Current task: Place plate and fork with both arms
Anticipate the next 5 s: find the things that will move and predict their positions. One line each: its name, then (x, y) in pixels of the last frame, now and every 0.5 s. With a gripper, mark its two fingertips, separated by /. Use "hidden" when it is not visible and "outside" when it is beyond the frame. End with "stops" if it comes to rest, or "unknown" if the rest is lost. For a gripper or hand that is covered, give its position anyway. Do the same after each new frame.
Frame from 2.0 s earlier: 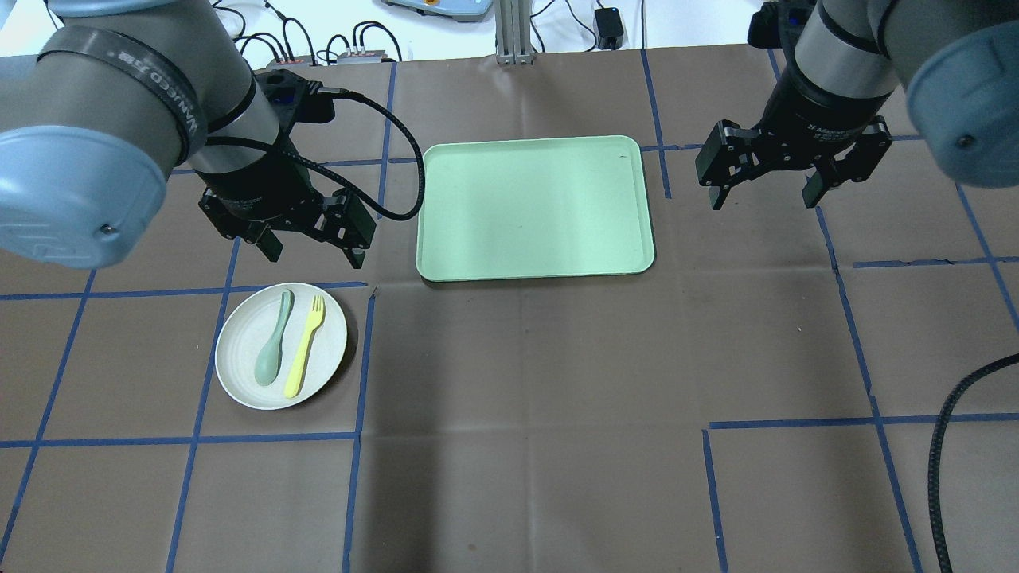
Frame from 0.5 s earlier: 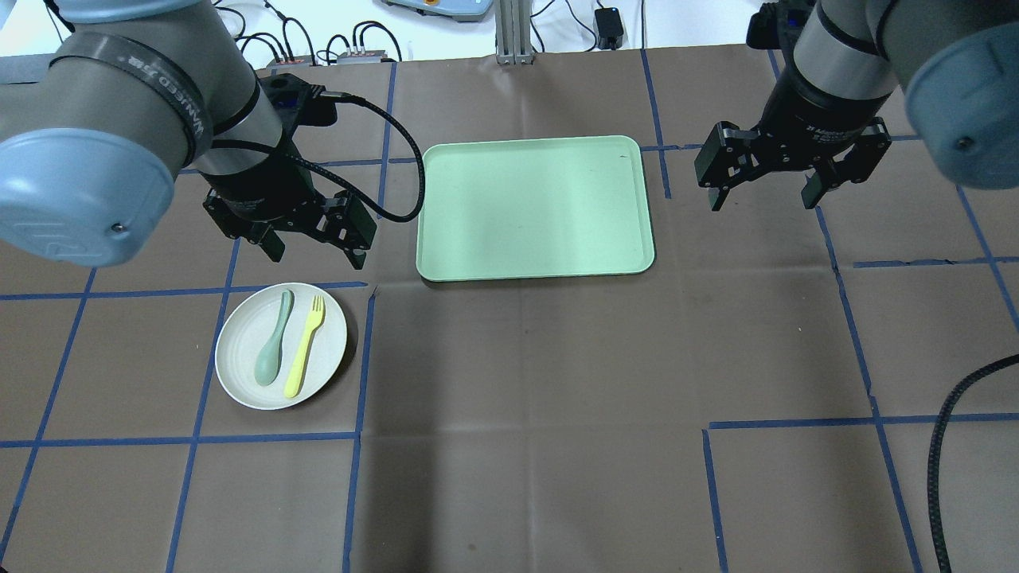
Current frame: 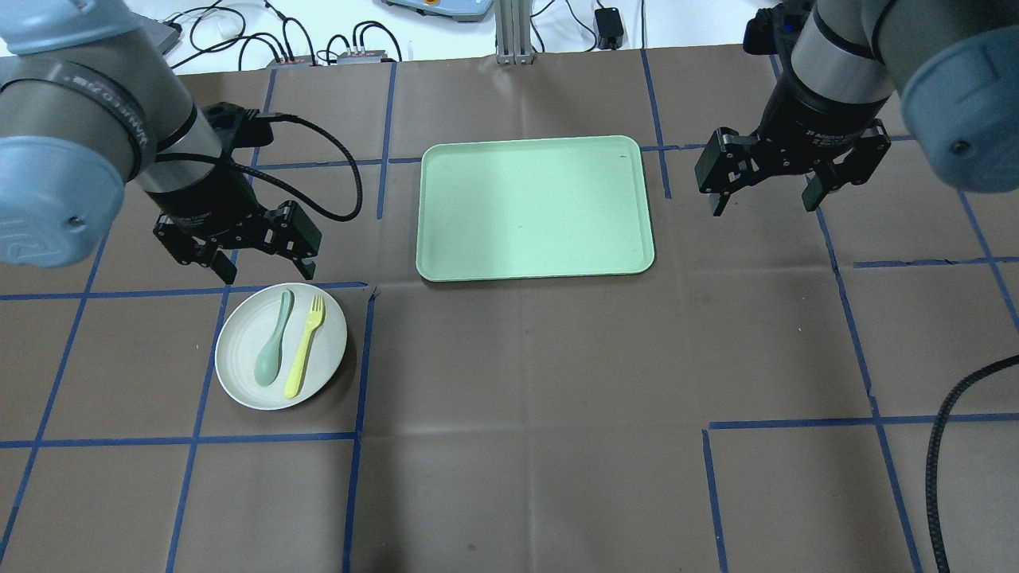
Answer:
white round plate: (282, 345) (282, 345) (282, 345) (282, 345) (282, 345) (282, 345) (282, 345) (282, 345) (283, 345) (290, 338) (330, 301)
yellow fork: (304, 345) (304, 345) (304, 345) (304, 345) (304, 345) (304, 345) (304, 345) (304, 345) (305, 345) (313, 339) (353, 301)
pale green spoon: (274, 339) (274, 339) (274, 339) (274, 339) (274, 339) (274, 339) (274, 339) (274, 339) (275, 338) (282, 333) (320, 298)
robot's left gripper: (240, 276)/(312, 271) (210, 279)/(276, 273) (185, 299)/(241, 296) (187, 323)/(238, 321) (195, 336)/(244, 336) (193, 339)/(242, 340) (198, 342)/(245, 344) (212, 348)/(243, 349) (226, 347)/(231, 348) (233, 337)/(236, 337) (258, 308)/(261, 308)

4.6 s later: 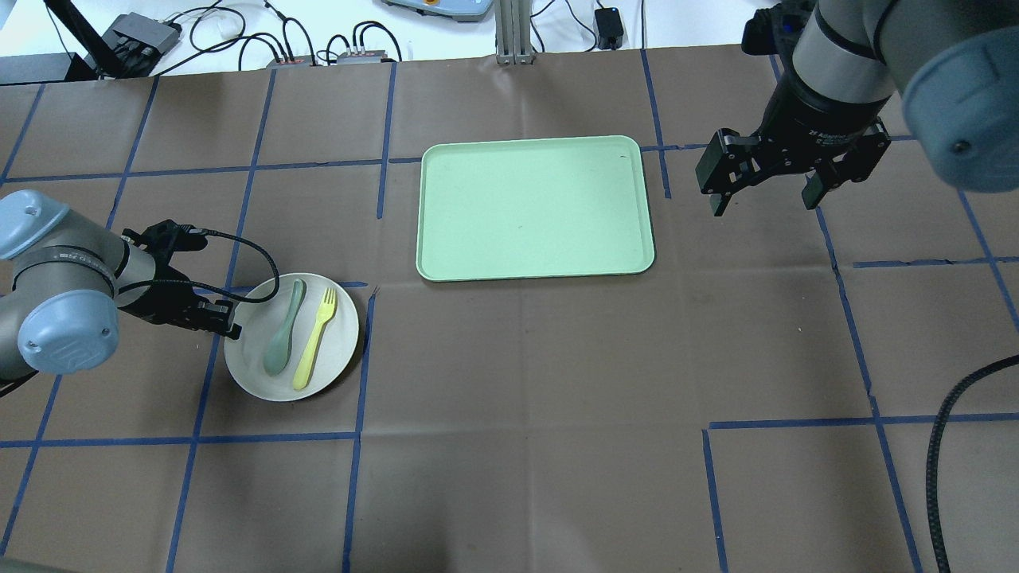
white round plate: (291, 336) (343, 289) (414, 250) (495, 216) (519, 198) (522, 188) stops
yellow fork: (315, 337) (366, 288) (435, 249) (515, 215) (535, 199) (538, 190) stops
pale green spoon: (283, 331) (333, 287) (403, 249) (484, 215) (506, 197) (509, 188) stops
robot's left gripper: (237, 332)/(239, 332) (275, 299)/(277, 298) (356, 252)/(358, 251) (434, 220)/(437, 220) (461, 200)/(463, 199) (464, 191)/(467, 191) (440, 195)/(473, 187) (376, 193)/(438, 187) (277, 212)/(359, 214) (260, 228)/(344, 229) (266, 220)/(349, 221)
robot's right gripper: (719, 208)/(803, 203) (719, 208)/(803, 203) (719, 208)/(803, 203) (719, 208)/(804, 203) (720, 208)/(804, 202) (720, 208)/(804, 202) (719, 208)/(804, 202) (718, 206)/(802, 201) (717, 200)/(801, 194) (703, 185)/(786, 183) (629, 153)/(703, 150)

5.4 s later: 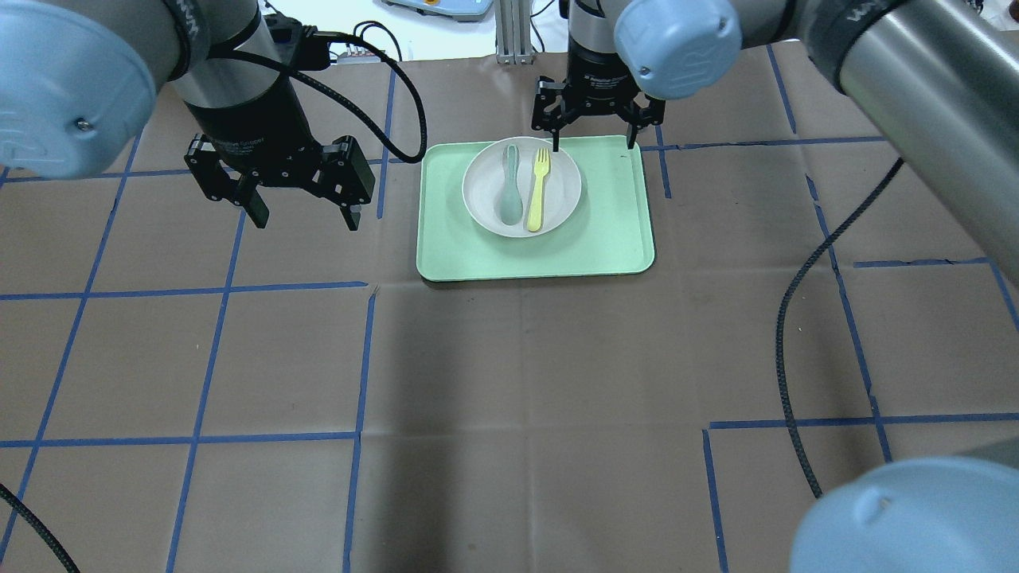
yellow fork: (538, 189) (538, 189) (538, 189) (538, 189) (538, 189) (539, 189) (539, 189) (538, 186) (535, 178) (561, 172) (595, 177)
robot's left gripper: (276, 223)/(358, 222) (281, 223)/(363, 220) (249, 225)/(333, 225) (243, 229)/(326, 224) (240, 249)/(324, 243) (239, 244)/(323, 237) (236, 237)/(319, 231) (237, 225)/(319, 220) stops
robot's right gripper: (550, 147)/(616, 145) (524, 163)/(582, 163) (522, 169)/(573, 170) (530, 184)/(563, 184) (531, 191)/(559, 191) (531, 193)/(557, 194) (533, 194)/(555, 194) (539, 189)/(548, 189) (535, 176)/(544, 176) (551, 171)/(561, 171) (599, 180)/(609, 180)

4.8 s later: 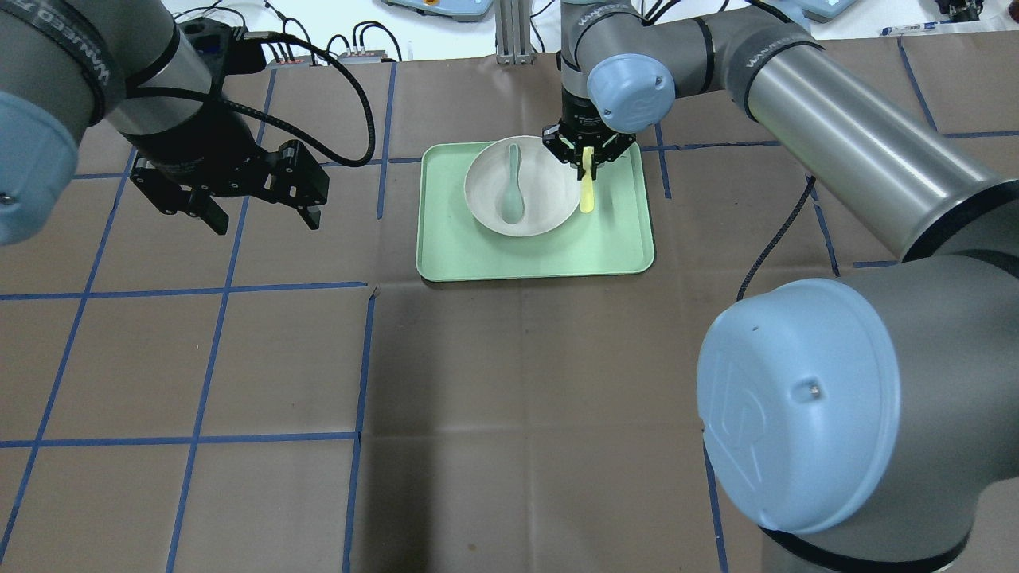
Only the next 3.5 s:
yellow fork: (588, 172) (603, 184) (614, 192) stops
robot's right gripper: (578, 174)/(588, 174) (608, 189)/(618, 189) (613, 195)/(623, 195) (607, 188)/(633, 188) (608, 167)/(666, 165) (663, 165)/(731, 160) (704, 203)/(784, 198) (720, 206)/(804, 204)

